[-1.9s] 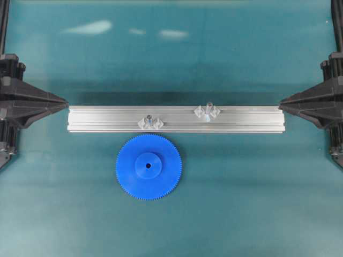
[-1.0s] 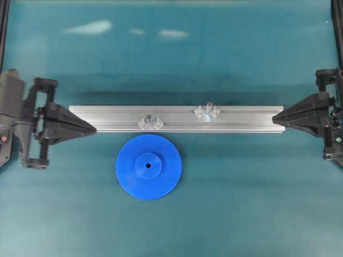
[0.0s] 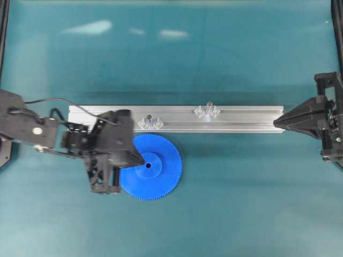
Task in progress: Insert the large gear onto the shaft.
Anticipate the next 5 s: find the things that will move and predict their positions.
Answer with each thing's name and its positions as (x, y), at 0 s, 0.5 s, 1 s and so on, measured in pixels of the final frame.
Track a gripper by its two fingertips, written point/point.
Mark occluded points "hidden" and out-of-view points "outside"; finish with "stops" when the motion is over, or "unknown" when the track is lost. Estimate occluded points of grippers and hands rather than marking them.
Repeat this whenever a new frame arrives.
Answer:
left gripper: (145, 161)/(145, 163) (149, 162)/(149, 164) (150, 162)/(150, 164) (150, 161)/(150, 164) (150, 161)/(150, 164) (151, 153)/(148, 174) (150, 147)/(146, 181) stops

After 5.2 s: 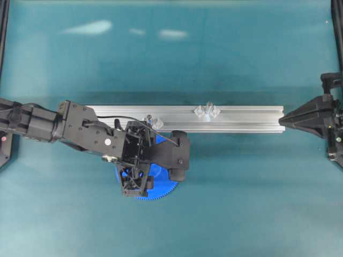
large blue gear: (148, 167) (144, 166) (150, 165) (166, 143) (187, 122) (202, 109) (210, 110) (210, 106) (210, 104) stops
left gripper: (148, 149)/(145, 182) (145, 152)/(142, 179) (152, 151)/(148, 178) (169, 128)/(164, 156) (190, 106)/(185, 135) (205, 94)/(200, 123) (213, 94)/(208, 123) (212, 91)/(209, 119) (211, 89)/(209, 117) stops

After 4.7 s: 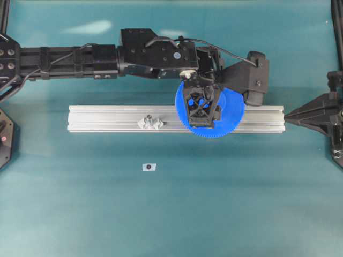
left gripper: (211, 88)/(209, 116) (211, 88)/(209, 115) (211, 87)/(209, 115) (211, 88)/(209, 115) (211, 88)/(209, 116) (211, 89)/(209, 117) (210, 90)/(208, 118) (209, 91)/(208, 119) (208, 91)/(207, 120) stops

